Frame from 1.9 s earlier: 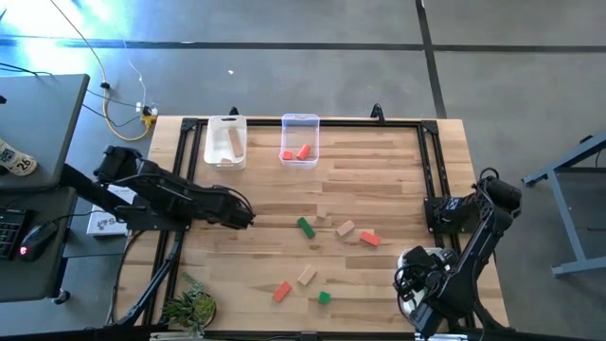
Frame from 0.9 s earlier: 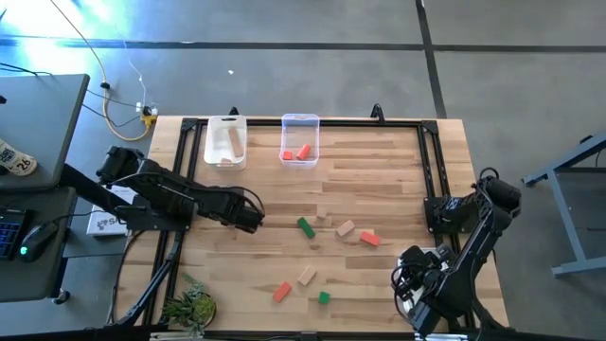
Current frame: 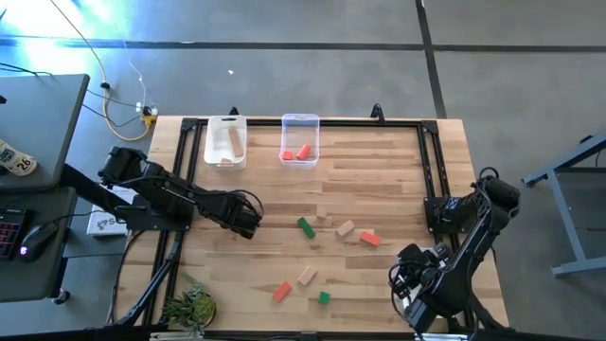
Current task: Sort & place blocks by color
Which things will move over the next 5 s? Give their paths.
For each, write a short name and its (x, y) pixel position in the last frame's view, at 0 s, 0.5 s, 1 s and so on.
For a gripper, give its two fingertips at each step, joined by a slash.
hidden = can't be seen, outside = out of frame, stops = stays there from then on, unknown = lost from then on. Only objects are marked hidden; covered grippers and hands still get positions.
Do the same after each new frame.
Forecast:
robot's left gripper: (230, 221)/(237, 224) (254, 220)/(258, 223) (284, 194)/(288, 197) (289, 160)/(292, 164) (285, 140)/(289, 143) (295, 142)/(299, 145) (292, 143)/(300, 148) (295, 141)/(301, 146) (292, 146)/(297, 153) stops
robot's right gripper: (407, 263)/(415, 257) (397, 252)/(405, 247) (386, 237)/(394, 233) (367, 217)/(376, 214) (349, 206)/(356, 200) (335, 204)/(338, 197) (338, 219)/(336, 209) (352, 233)/(348, 223) (351, 232)/(348, 222) (349, 230)/(348, 225) (336, 214)/(335, 209)

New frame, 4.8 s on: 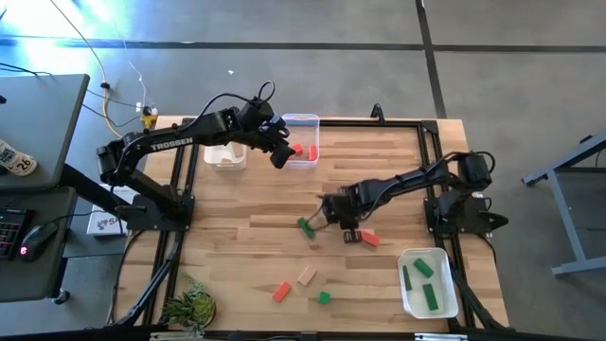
robot's left gripper: (289, 144)/(295, 152) (289, 149)/(296, 152) (297, 150)/(305, 152) (303, 152)/(311, 153) (307, 148)/(311, 149) (309, 149)/(311, 149) (282, 144)/(283, 145) (235, 137)/(237, 138) (224, 146)/(226, 148) (218, 145)/(223, 148) (223, 138)/(229, 143)
robot's right gripper: (342, 223)/(341, 219) (327, 184)/(327, 180) (321, 160)/(322, 155) (316, 159)/(316, 154) (313, 154)/(314, 149) (312, 153)/(314, 144) (312, 152)/(317, 139) (309, 158)/(315, 145) (313, 177)/(319, 166) (318, 199)/(327, 190) (307, 218)/(317, 210)

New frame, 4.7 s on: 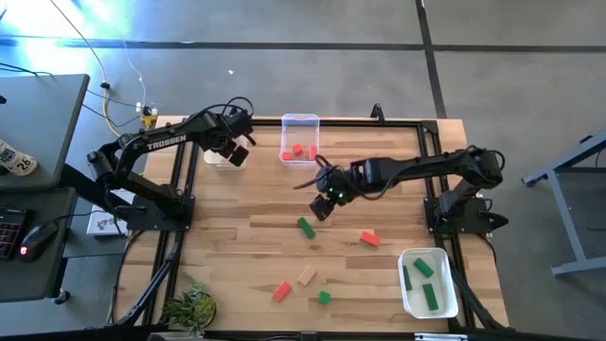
robot's left gripper: (218, 143)/(224, 148) (227, 134)/(233, 139) (241, 145)/(247, 151) (242, 146)/(247, 152) (242, 146)/(247, 152) (242, 146)/(247, 152) (242, 146)/(247, 152) (242, 146)/(247, 152) (242, 146)/(247, 152) (250, 163)/(255, 169) (265, 192)/(271, 197)
robot's right gripper: (317, 206)/(326, 197) (306, 221)/(316, 213) (306, 229)/(315, 221) (301, 232)/(311, 225) (310, 229)/(317, 223) (317, 225)/(322, 220) (324, 223)/(327, 220) (324, 224)/(326, 221) (328, 214)/(331, 211) (344, 217)/(347, 214) (378, 228)/(380, 226)

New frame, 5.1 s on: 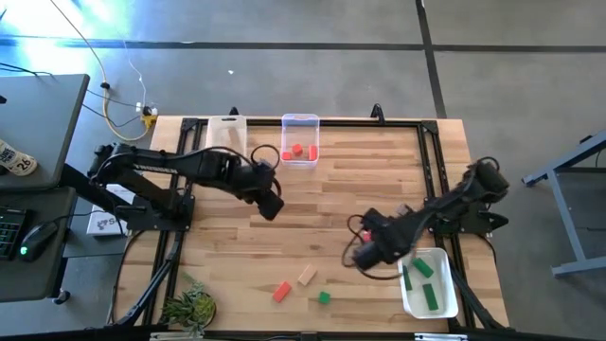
robot's left gripper: (271, 197)/(276, 202) (289, 214)/(294, 219) (294, 219)/(300, 226) (311, 235)/(317, 244) (308, 242)/(314, 251) (278, 232)/(285, 242) (259, 222)/(267, 232) (247, 215)/(255, 225) (232, 209)/(242, 218) stops
robot's right gripper: (384, 232)/(386, 229) (413, 256)/(416, 253) (431, 273)/(434, 272) (433, 277)/(438, 274) (427, 279)/(435, 272) (422, 271)/(433, 263) (387, 252)/(394, 239) (347, 251)/(345, 235) (324, 264)/(316, 249) (319, 276)/(310, 265) (313, 281)/(303, 271)

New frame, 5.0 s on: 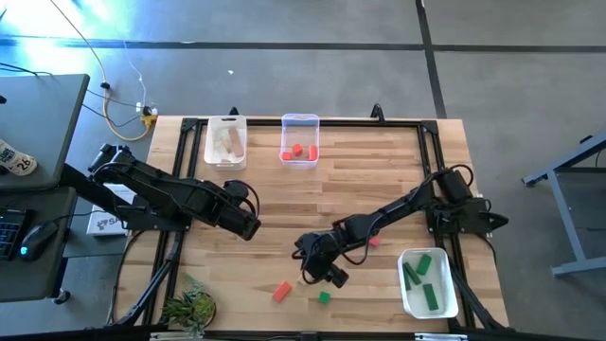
plain wooden block: (307, 275) (307, 275) hidden hidden hidden (292, 202) (289, 195) (288, 187) hidden hidden hidden
robot's left gripper: (234, 209)/(244, 217) (234, 207)/(245, 215) (233, 208)/(244, 217) (242, 200)/(251, 210) (265, 200)/(272, 208) (276, 196)/(283, 203) (280, 189)/(286, 195) (286, 186)/(288, 188) (284, 182)/(285, 184) (255, 156)/(256, 158) (237, 145)/(239, 146)
robot's right gripper: (313, 281)/(303, 271) (314, 279)/(305, 270) (308, 272)/(305, 267) (299, 248)/(298, 242) (298, 224)/(298, 218) (293, 208)/(294, 203) (288, 197)/(290, 192) (288, 189)/(291, 184) (289, 186)/(293, 178) (301, 189)/(305, 180) (319, 203)/(323, 195)

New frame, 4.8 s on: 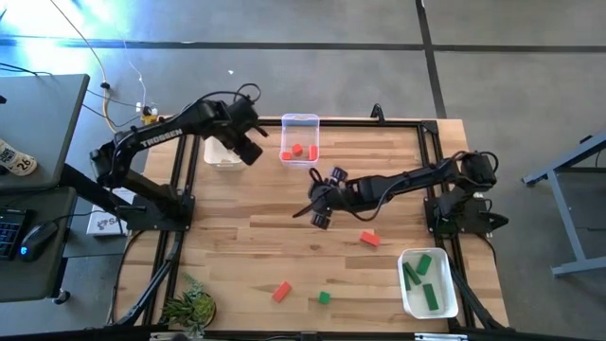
robot's left gripper: (243, 147)/(245, 148) (234, 144)/(237, 146) (229, 143)/(234, 145) (227, 141)/(235, 147) (227, 141)/(235, 148) (228, 139)/(237, 146) (230, 138)/(238, 145) (236, 137)/(245, 144) (239, 132)/(247, 138) (239, 132)/(247, 139) (249, 142)/(257, 147)
robot's right gripper: (312, 199)/(315, 190) (332, 213)/(336, 205) (356, 228)/(359, 219) (363, 246)/(367, 236) (376, 230)/(378, 220) (386, 220)/(389, 211) (373, 231)/(376, 222) (368, 237)/(372, 228) (368, 244)/(371, 234) (369, 239)/(371, 235) (347, 221)/(349, 217)

